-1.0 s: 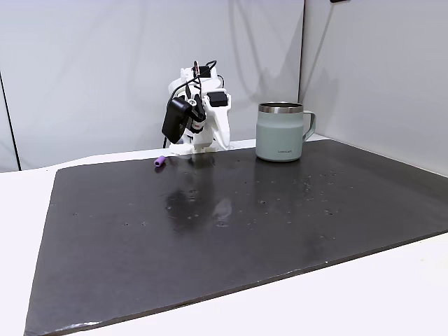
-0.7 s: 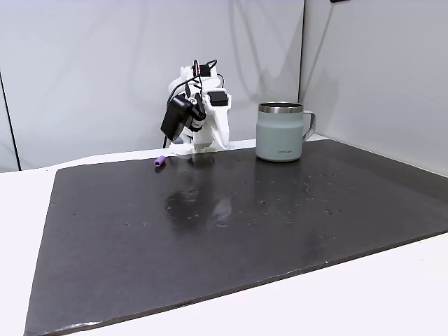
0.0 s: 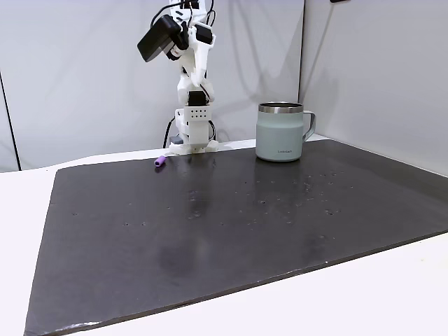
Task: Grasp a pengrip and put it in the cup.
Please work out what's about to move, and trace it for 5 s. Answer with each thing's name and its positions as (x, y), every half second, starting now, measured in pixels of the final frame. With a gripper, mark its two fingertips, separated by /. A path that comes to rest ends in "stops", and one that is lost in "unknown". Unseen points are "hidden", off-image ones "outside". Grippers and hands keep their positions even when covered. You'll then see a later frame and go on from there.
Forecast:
purple pen grip: (160, 161) (160, 161) (160, 161) (160, 161) (160, 161) (158, 162) (153, 162) (167, 152) (211, 126) (256, 100) (279, 91)
white robot gripper: (195, 85)/(197, 85) (176, 96)/(182, 94) (162, 124)/(184, 123) (155, 137)/(180, 138) (151, 154)/(176, 156) (151, 164)/(172, 164) (148, 162)/(160, 163) (164, 151)/(170, 152) (209, 126)/(215, 126) (253, 100)/(260, 99) (275, 92)/(286, 90)

